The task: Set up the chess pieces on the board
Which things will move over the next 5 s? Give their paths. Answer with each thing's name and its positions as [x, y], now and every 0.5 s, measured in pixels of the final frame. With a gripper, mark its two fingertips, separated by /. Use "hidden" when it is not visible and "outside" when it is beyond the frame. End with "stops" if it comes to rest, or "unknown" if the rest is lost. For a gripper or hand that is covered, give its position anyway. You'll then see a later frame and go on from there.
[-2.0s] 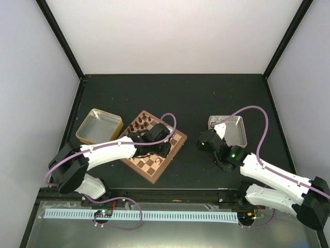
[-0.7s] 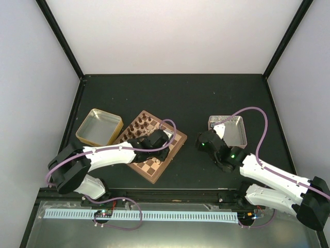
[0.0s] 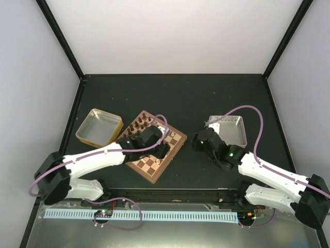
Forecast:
robot's left gripper: [159, 142]/[169, 148] [128, 120]/[141, 122] [117, 123]/[130, 123] [117, 129]/[129, 128] [119, 131]/[130, 130] [122, 132]/[133, 131] [136, 136]/[143, 135] [144, 133]/[149, 132] [147, 133]/[151, 132] [147, 135]/[151, 134] [147, 135]/[150, 134]
robot's right gripper: [192, 135]/[205, 137] [170, 131]/[181, 129] [155, 133]/[165, 129] [150, 128]/[158, 126] [151, 130]/[158, 128] [153, 133]/[162, 130] [155, 131]/[163, 129] [153, 132]/[160, 133] stops

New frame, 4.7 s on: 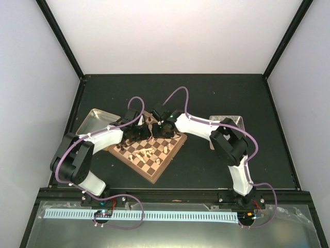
light wooden pawn: hidden hidden hidden hidden [154, 124] [154, 126] [155, 123] [153, 112] [153, 112] hidden hidden
light wooden chess piece: hidden hidden hidden hidden [152, 122] [152, 126] [153, 122] [152, 111] [151, 111] [143, 120] hidden
robot's left gripper: [147, 135]/[151, 134] [146, 135]/[149, 134] [145, 133]/[150, 132] [142, 128]/[150, 126] [142, 124]/[151, 123] [151, 126]/[152, 125] [152, 119]/[153, 119] [150, 108]/[150, 107] [150, 108]/[150, 107] [141, 117]/[142, 117] [131, 124]/[133, 124]
robot's right gripper: [154, 135]/[160, 135] [156, 135]/[161, 135] [158, 137]/[162, 136] [159, 134]/[161, 133] [153, 128]/[154, 126] [150, 130]/[151, 128] [150, 130]/[158, 123] [155, 114]/[156, 115] [155, 114]/[155, 114] [169, 122]/[170, 123] [181, 131]/[182, 130]

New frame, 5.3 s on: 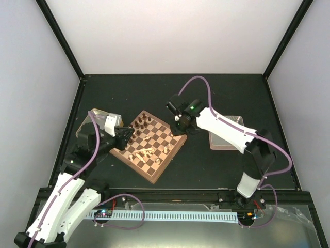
light wooden chess piece: hidden hidden hidden hidden hidden [153, 126] [156, 124] [157, 123] [158, 128] [159, 132] hidden
robot's left gripper: [131, 129]/[133, 130] [130, 130]/[132, 131] [129, 131]/[131, 131] [129, 131]/[131, 131] [131, 131]/[133, 131] [146, 122]/[147, 123] [156, 121]/[157, 121] [156, 120]/[157, 120] [151, 120]/[154, 121] [155, 129]/[157, 130] [156, 131]/[156, 131]
robot's right gripper: [177, 131]/[179, 131] [167, 134]/[168, 133] [169, 140]/[170, 139] [168, 139]/[170, 138] [164, 132]/[171, 130] [161, 134]/[170, 128] [156, 129]/[164, 122] [155, 125]/[157, 124] [158, 129]/[159, 127] [159, 136]/[160, 134] [158, 138]/[159, 133]

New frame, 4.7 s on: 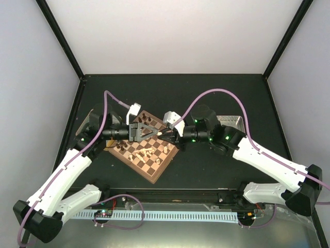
light wooden chess piece: [159, 133] hidden hidden hidden hidden [165, 143] [165, 143] hidden hidden hidden hidden
robot's left gripper: [156, 131]/[157, 131] [153, 128]/[154, 128] [157, 131]/[159, 132] [162, 139]/[165, 140] [163, 141]/[166, 142] [162, 138]/[168, 140] [149, 128]/[155, 129] [128, 130]/[135, 130] stops
robot's right gripper: [159, 137]/[159, 134] [159, 139]/[165, 127] [182, 132]/[195, 130] [184, 134]/[196, 134] [184, 134]/[196, 135] [184, 135]/[196, 135] [174, 132]/[184, 131] [161, 138]/[167, 136] [162, 142]/[167, 140] [162, 138]/[164, 137] [181, 131]/[182, 131]

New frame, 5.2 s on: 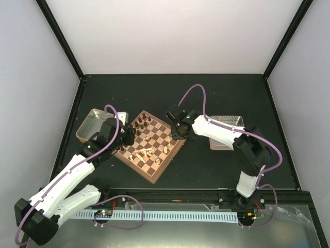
robot's left gripper: [128, 130]/[135, 130] [129, 129]/[135, 130] [129, 130]/[136, 130] [117, 125]/[125, 124] [109, 124]/[118, 122] [111, 125]/[119, 123] [124, 137]/[131, 135] [135, 141]/[142, 139] [139, 142]/[144, 140] [141, 140]/[146, 138] [143, 141]/[148, 139]
robot's right gripper: [179, 135]/[181, 134] [176, 135]/[178, 135] [174, 134]/[180, 133] [148, 133]/[155, 130] [146, 134]/[150, 132] [147, 133]/[150, 132] [148, 137]/[152, 135] [150, 139]/[154, 137] [150, 141]/[154, 140] stops

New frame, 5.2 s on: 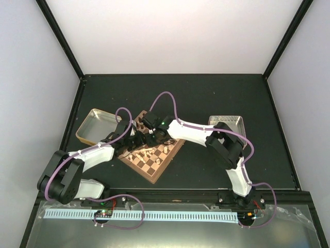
light wooden chess piece: hidden hidden hidden [151, 138] [153, 129] hidden hidden [153, 135] hidden hidden hidden
robot's left gripper: [143, 140]/[148, 138] [143, 141]/[146, 139] [143, 141]/[146, 139] [139, 138]/[144, 136] [145, 130]/[151, 129] [151, 134]/[153, 134] [152, 135]/[153, 135] [153, 136]/[154, 136] [161, 143]/[162, 143] [163, 142]/[164, 143] [162, 142]/[166, 143]
robot's right gripper: [150, 143]/[153, 142] [153, 143]/[156, 142] [154, 139]/[156, 139] [158, 136]/[160, 135] [153, 134]/[154, 132] [152, 136]/[153, 134] [153, 139]/[154, 137] [167, 134]/[176, 129] [186, 130]/[197, 131] stops

